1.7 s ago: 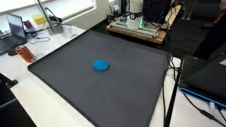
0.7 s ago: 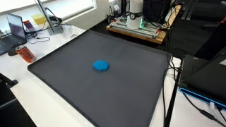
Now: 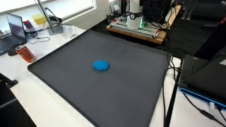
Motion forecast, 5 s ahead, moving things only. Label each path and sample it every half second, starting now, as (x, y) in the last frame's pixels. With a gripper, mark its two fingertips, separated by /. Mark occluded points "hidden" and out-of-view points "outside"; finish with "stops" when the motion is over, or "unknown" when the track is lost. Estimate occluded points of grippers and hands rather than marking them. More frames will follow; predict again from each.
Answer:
gripper: (142, 6)/(158, 7) (137, 16)/(149, 20) (129, 26)/(135, 34) (114, 34)/(117, 46) (108, 44)/(110, 57) (105, 49)/(106, 63) (112, 51)/(111, 65) (116, 55)/(112, 68) (117, 53)/(112, 66) (110, 50)/(106, 64) (99, 40)/(101, 55)

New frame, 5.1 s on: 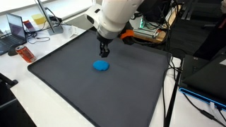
gripper: (98, 39)/(101, 54) (94, 36)/(101, 50) (95, 36)/(104, 49) (91, 39)/(102, 49) (89, 43)/(98, 51) (86, 48)/(94, 55) (85, 51)/(92, 56) (86, 53)/(89, 58) (87, 56)/(88, 61) (85, 59)/(85, 63) (82, 61)/(82, 64)

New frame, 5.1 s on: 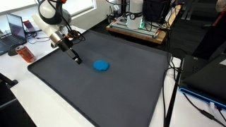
gripper: (82, 62)/(81, 64) (82, 59)/(82, 59) (84, 50)/(88, 48) (90, 44)/(96, 42) (96, 42)/(100, 44) (102, 43)/(106, 47) (103, 43)/(107, 47) (107, 45)/(113, 49) (108, 45)/(114, 50) (110, 46)/(117, 53) (108, 51)/(114, 59)

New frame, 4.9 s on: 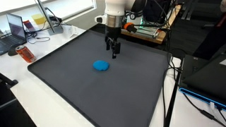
gripper: (108, 50)/(114, 58) (107, 55)/(112, 63) (106, 58)/(111, 67) (105, 60)/(109, 69) (104, 62)/(107, 70) (104, 64)/(105, 69) (104, 66)/(104, 67) (103, 64)/(104, 68) (102, 59)/(104, 67) (102, 51)/(105, 60) (107, 43)/(110, 53)

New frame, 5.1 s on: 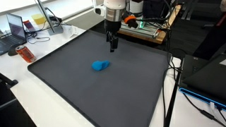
gripper: (108, 42)/(112, 52) (116, 36)/(121, 47) (121, 34)/(126, 45) (120, 34)/(126, 45) (117, 33)/(125, 45) (116, 35)/(125, 50) (112, 43)/(124, 58) (106, 51)/(119, 64) (102, 56)/(116, 67) (102, 57)/(115, 68) (98, 60)/(112, 69)

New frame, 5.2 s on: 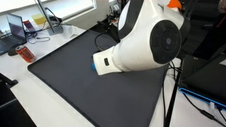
gripper: (97, 60)/(111, 68) (96, 58)/(111, 65) (98, 58)/(113, 65) (93, 59)/(106, 66) (88, 59)/(100, 66) (87, 53)/(99, 58) (92, 48)/(102, 52) (94, 47)/(103, 50) (94, 49)/(103, 50) (96, 50)/(103, 51) (97, 50)/(104, 51)

